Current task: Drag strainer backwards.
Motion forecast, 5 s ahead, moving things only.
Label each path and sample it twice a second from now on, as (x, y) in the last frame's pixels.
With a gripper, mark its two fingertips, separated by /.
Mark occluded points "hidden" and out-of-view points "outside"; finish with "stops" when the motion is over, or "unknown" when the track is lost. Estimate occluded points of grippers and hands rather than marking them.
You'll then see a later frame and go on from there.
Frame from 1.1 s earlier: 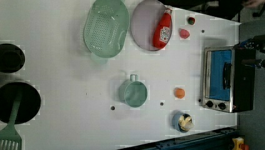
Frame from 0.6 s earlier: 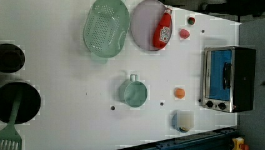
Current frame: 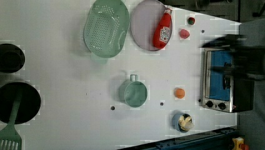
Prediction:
green oval strainer: (107, 27) (107, 27) (107, 27) (106, 32) (104, 41) (103, 50) (103, 66) (102, 81) (102, 96) (102, 108) (101, 116)
black robot gripper: (200, 47)/(210, 69) (137, 52)/(146, 74) (104, 41)/(109, 64) (99, 37)/(101, 59) (95, 47)/(97, 67) (95, 58)/(98, 79) (95, 73)/(98, 94) (94, 87)/(98, 109) (93, 102)/(97, 124) (92, 114)/(96, 137) (93, 117)/(97, 140)

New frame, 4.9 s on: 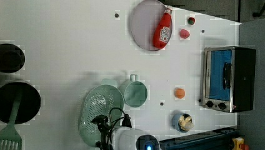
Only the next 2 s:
black robot gripper: (90, 122)/(95, 145) (110, 97)/(117, 119) (178, 60)/(189, 82) (235, 46)/(244, 66) (243, 49)/(251, 67)

